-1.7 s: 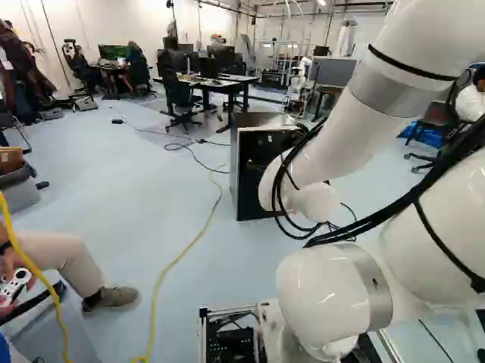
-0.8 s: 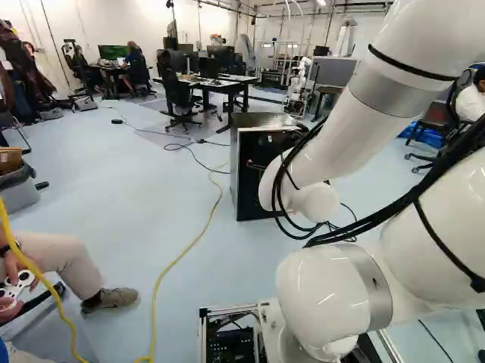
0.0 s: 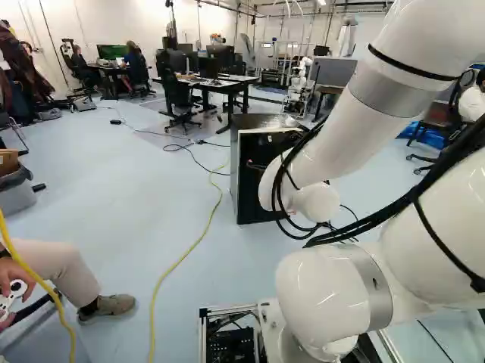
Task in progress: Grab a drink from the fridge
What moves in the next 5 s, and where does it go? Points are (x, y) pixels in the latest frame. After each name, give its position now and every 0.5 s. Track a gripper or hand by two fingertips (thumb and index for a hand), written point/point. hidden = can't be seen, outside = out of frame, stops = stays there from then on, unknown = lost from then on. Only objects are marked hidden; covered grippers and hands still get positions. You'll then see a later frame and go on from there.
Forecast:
black mini fridge door: (268, 176) (269, 178) (270, 180) (272, 182) (274, 185) (277, 188) (279, 191) (281, 193) (282, 194) stops
human hand on the right: (6, 295)/(24, 300) (4, 300)/(18, 309) (2, 305)/(12, 319) outside outside outside outside outside outside outside outside

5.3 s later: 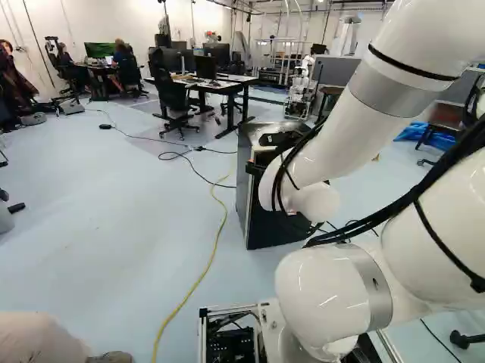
robot's right gripper: (251, 160)/(283, 159) (251, 160)/(283, 159) (251, 160)/(283, 159) (250, 160)/(283, 159) (251, 159)/(283, 159) (251, 158)/(284, 159) (248, 157)/(281, 158) (246, 156)/(278, 157) (246, 155)/(278, 157) stops

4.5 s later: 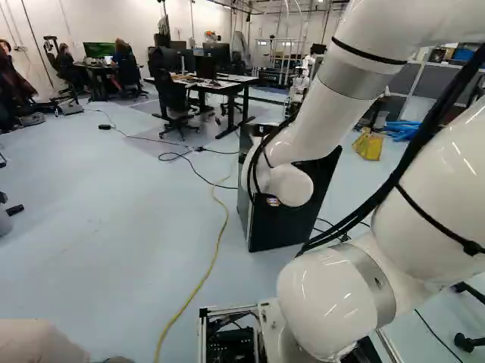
robot's right gripper: (246, 154)/(278, 158) (246, 152)/(278, 158) (246, 156)/(277, 163) (246, 159)/(275, 166) (245, 160)/(274, 168) (245, 161)/(273, 168) (247, 161)/(274, 169) (250, 163)/(276, 171) (252, 162)/(277, 171) (251, 158)/(276, 169) (251, 157)/(276, 169)

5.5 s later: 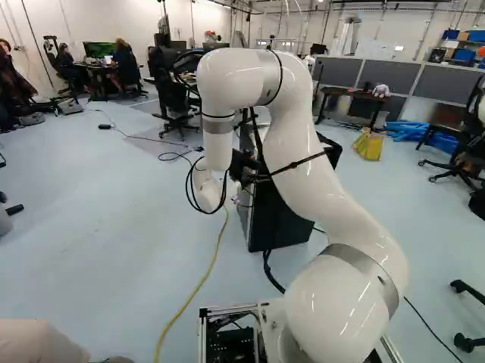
black mini fridge door: (289, 198) (289, 198) (289, 200) (292, 205) (296, 211) (299, 214) (301, 216) (306, 221) (314, 225) (321, 226) (327, 227)
robot's right gripper: (255, 158)/(279, 170) (258, 158)/(281, 171) (261, 159)/(283, 173) (264, 164)/(288, 178) (268, 171)/(294, 184) (272, 173)/(298, 187) (282, 175)/(307, 191) (295, 181)/(320, 199) (311, 189)/(336, 210) (331, 195)/(350, 221) (347, 196)/(358, 226)

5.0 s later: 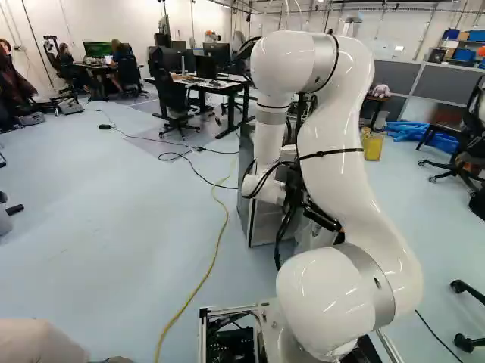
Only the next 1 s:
black mini fridge door: (327, 227) (334, 227) (354, 223)
robot's right gripper: (347, 196)/(358, 226) (362, 197)/(363, 226) (376, 194)/(370, 223)

